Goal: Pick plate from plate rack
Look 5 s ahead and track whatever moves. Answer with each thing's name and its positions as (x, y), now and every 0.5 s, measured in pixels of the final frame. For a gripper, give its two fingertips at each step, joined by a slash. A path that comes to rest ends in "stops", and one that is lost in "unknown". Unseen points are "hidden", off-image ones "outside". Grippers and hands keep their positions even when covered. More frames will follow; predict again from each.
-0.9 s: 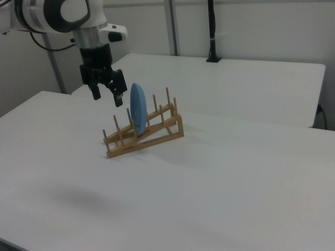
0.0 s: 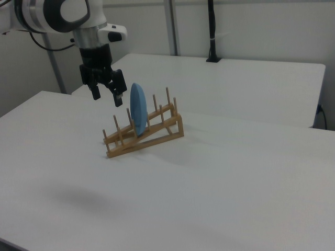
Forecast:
blue plate: (139, 109) (139, 109) (139, 109) (139, 109) (139, 109) (139, 110) (139, 105) (140, 96) (143, 89) (135, 96) (108, 115)
gripper: (119, 105)/(99, 99) (118, 98)/(96, 95) (144, 88)/(124, 91) (152, 89)/(141, 94) (145, 90)/(135, 95) (143, 93)/(140, 95) (143, 93)/(143, 93) (145, 84)/(145, 84) (154, 69)/(153, 70) (149, 84)/(148, 84) (129, 103)/(128, 103)

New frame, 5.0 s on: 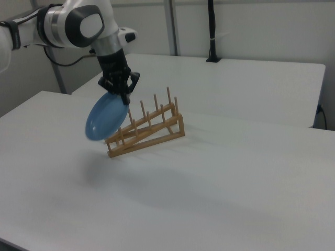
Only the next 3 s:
blue plate: (107, 116) (95, 159) (91, 186) (89, 197) stops
gripper: (129, 103)/(127, 103) (123, 145)/(121, 145) (122, 175)/(121, 176) (123, 185)/(117, 185) (137, 144)/(109, 145) (129, 113)/(105, 109) (126, 106)/(104, 102)

